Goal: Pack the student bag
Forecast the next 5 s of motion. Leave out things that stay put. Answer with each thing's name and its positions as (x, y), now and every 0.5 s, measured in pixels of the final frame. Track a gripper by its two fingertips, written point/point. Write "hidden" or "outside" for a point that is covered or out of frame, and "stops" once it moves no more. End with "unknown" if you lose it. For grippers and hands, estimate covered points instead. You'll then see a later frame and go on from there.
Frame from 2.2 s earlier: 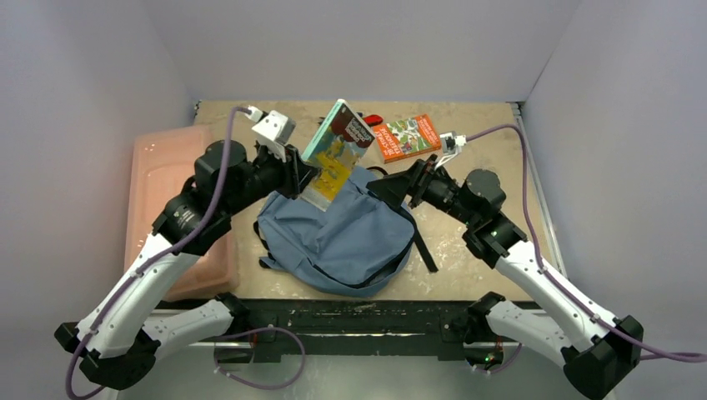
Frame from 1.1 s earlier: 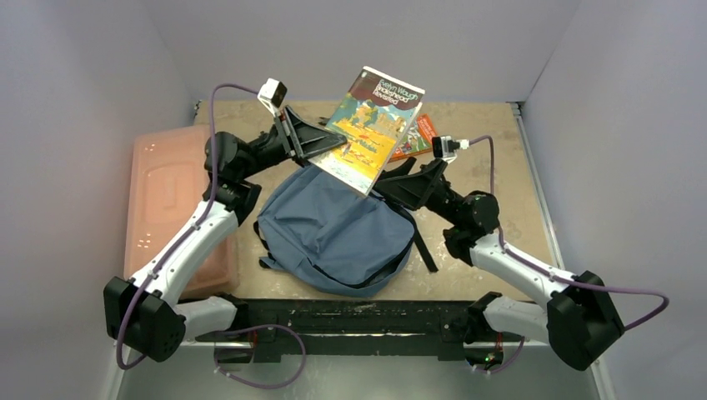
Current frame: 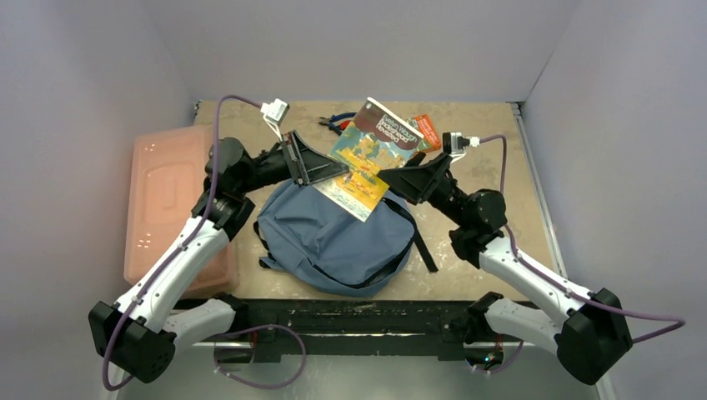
yellow paperback book: (369, 158) (385, 170) (469, 193) (471, 201) (438, 223) (396, 236) (365, 235) hidden hidden hidden hidden
robot's left gripper: (346, 166)/(347, 166) (331, 170)/(342, 171) (364, 232)/(381, 246) (381, 243)/(391, 254) (349, 200)/(351, 201) (347, 200)/(348, 200) (354, 207)/(355, 208) (363, 207)/(364, 207) (357, 206)/(358, 207) (357, 209)/(358, 210) (349, 206)/(350, 207)
robot's right gripper: (380, 171)/(370, 169) (382, 166)/(384, 167) (464, 186)/(471, 188) (473, 194)/(481, 195) (434, 216)/(441, 217) (392, 235)/(395, 238) (359, 218)/(362, 223) (332, 214)/(335, 217) (326, 213)/(345, 223) (328, 220)/(331, 221) (319, 219)/(333, 224)

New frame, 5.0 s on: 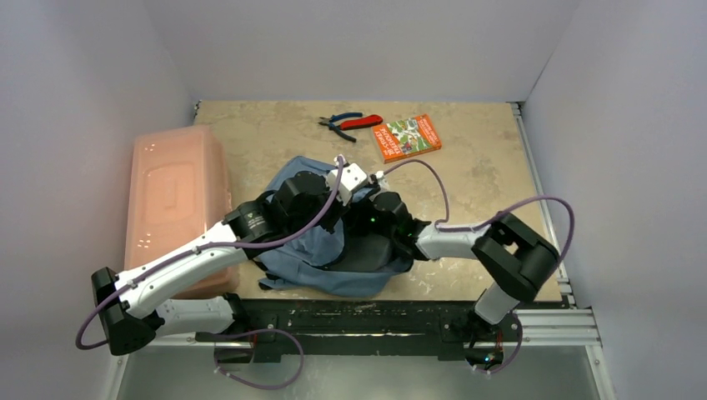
orange Treehouse book: (405, 137) (405, 137) (405, 137) (405, 137) (405, 137) (405, 137) (405, 137) (405, 137) (400, 142) (387, 154) (387, 154)
robot's left gripper: (349, 205)/(349, 206) (343, 203)/(344, 204) (345, 204)/(346, 206) (345, 204)/(346, 205) (350, 207)/(351, 208) (369, 238)/(370, 239) (379, 213)/(400, 230) (378, 149)/(398, 140) (378, 154)/(398, 145) (365, 158)/(388, 152) (372, 163)/(393, 155)
robot's right gripper: (322, 219)/(337, 223) (342, 226)/(354, 227) (319, 220)/(319, 220) (349, 216)/(355, 216) (422, 193)/(437, 197) (421, 136)/(443, 145) (423, 123)/(441, 131) (424, 116)/(439, 123) (421, 138)/(427, 142) (394, 144)/(403, 149) (406, 143)/(418, 148)

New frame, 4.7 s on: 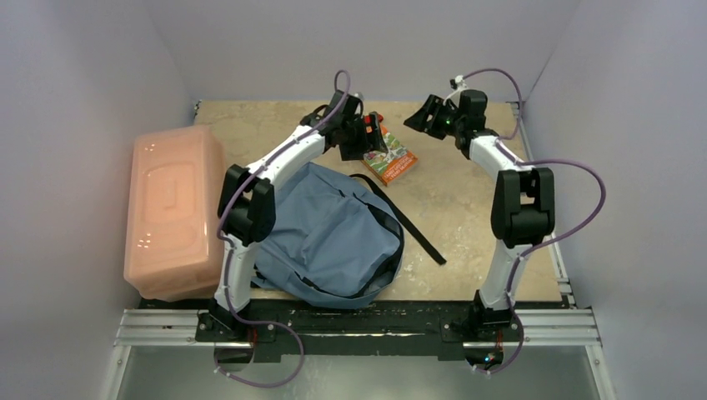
orange Treehouse book: (387, 154) (387, 154) (387, 154) (387, 153) (387, 153) (386, 152) (386, 151) (387, 146) (391, 132) (388, 135) (379, 130)
robot's left gripper: (365, 158)/(387, 152) (373, 169)/(393, 160) (373, 178)/(392, 167) (374, 177)/(392, 166) (373, 177)/(391, 166) (374, 177)/(392, 166) (374, 177)/(392, 166) (370, 167)/(390, 158) (344, 138)/(360, 119) (364, 154)/(371, 127) (364, 156)/(367, 128)
robot's right gripper: (405, 124)/(417, 129) (405, 146)/(418, 151) (403, 152)/(415, 157) (401, 154)/(412, 160) (398, 156)/(404, 164) (396, 141)/(401, 151) (392, 142)/(397, 150) (397, 146)/(398, 146) (410, 125)/(409, 126) (398, 125)/(398, 126) (398, 124)/(398, 125)

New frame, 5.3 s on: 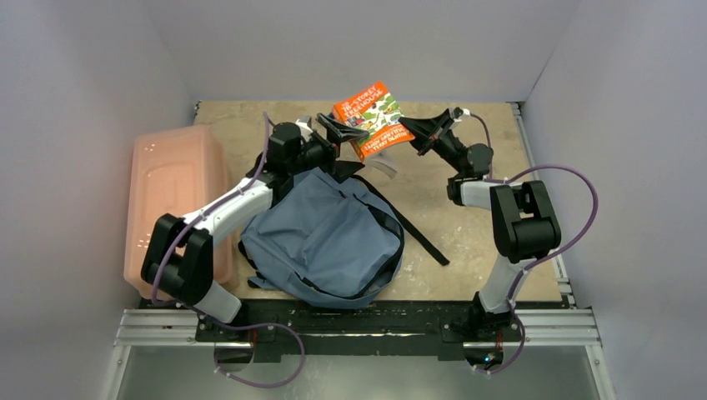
orange Treehouse book: (373, 124) (375, 133) (373, 162) (369, 180) (381, 194) (422, 175) (466, 198) (443, 222) (399, 240) (383, 241) hidden
robot's left gripper: (363, 164)/(367, 134) (368, 153)/(369, 133) (365, 166)/(367, 162) (360, 183)/(361, 184) (370, 195)/(369, 197) (358, 192)/(374, 206) (377, 246)/(394, 269) (368, 231)/(368, 232) (341, 201)/(342, 202) (343, 209)/(344, 210) (349, 212)/(350, 213)
robot's right gripper: (399, 120)/(398, 121) (398, 127)/(397, 128) (388, 165)/(397, 171) (387, 206)/(393, 202) (388, 215)/(386, 205) (413, 195)/(418, 195) (459, 216)/(466, 218) (442, 236)/(448, 237) (401, 257)/(404, 260) (374, 245)/(376, 250) (343, 240)/(344, 244)

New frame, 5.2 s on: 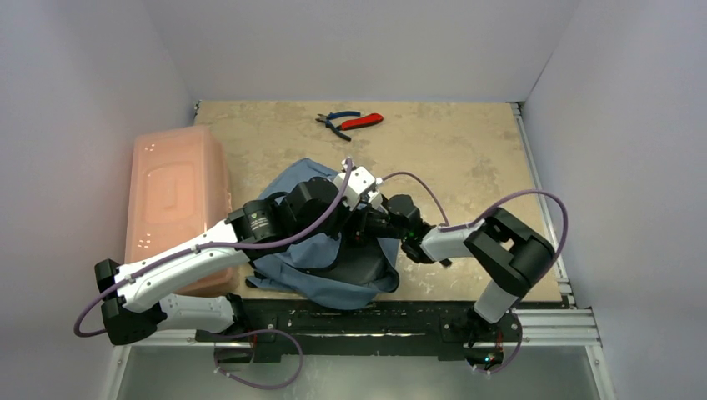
robot's left gripper: (350, 211)/(351, 212) (333, 204)/(334, 206) (338, 206)/(339, 208) (348, 209)/(349, 210) (351, 212)/(352, 213) (363, 215)/(364, 216) (344, 216)/(362, 224) (276, 220)/(305, 226) (274, 256)/(294, 254) stops
robot's right gripper: (323, 234)/(325, 237) (303, 220)/(305, 222) (303, 211)/(316, 217) (325, 231)/(342, 232) (319, 218)/(319, 218) (370, 239)/(380, 239) (373, 227)/(386, 221) (355, 235)/(370, 222) (312, 282)/(320, 271) stops

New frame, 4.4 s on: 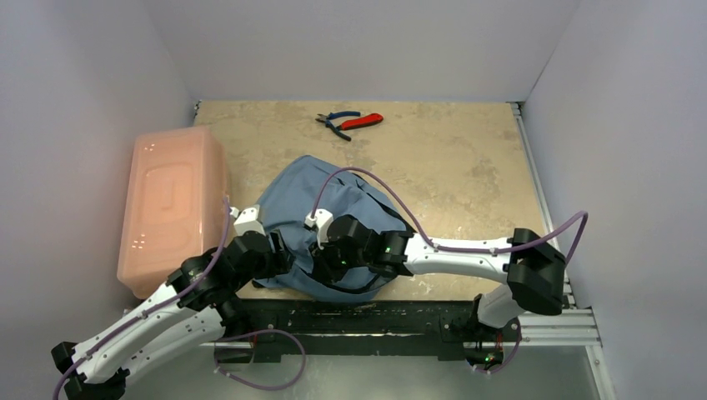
robot's left gripper: (273, 260)/(294, 256) (274, 260)/(295, 257) (274, 260)/(294, 257) (274, 261)/(294, 258) (278, 275)/(301, 269) (295, 264)/(297, 264) (293, 248)/(295, 248) stops
robot's right gripper: (313, 275)/(315, 272) (312, 278)/(316, 274) (307, 285)/(311, 280) (306, 286)/(310, 280) (308, 287)/(308, 287) (321, 297)/(321, 296) (372, 267)/(372, 267) (372, 263)/(375, 262) (343, 302)/(355, 292) (348, 290)/(353, 288) (344, 289)/(348, 286)

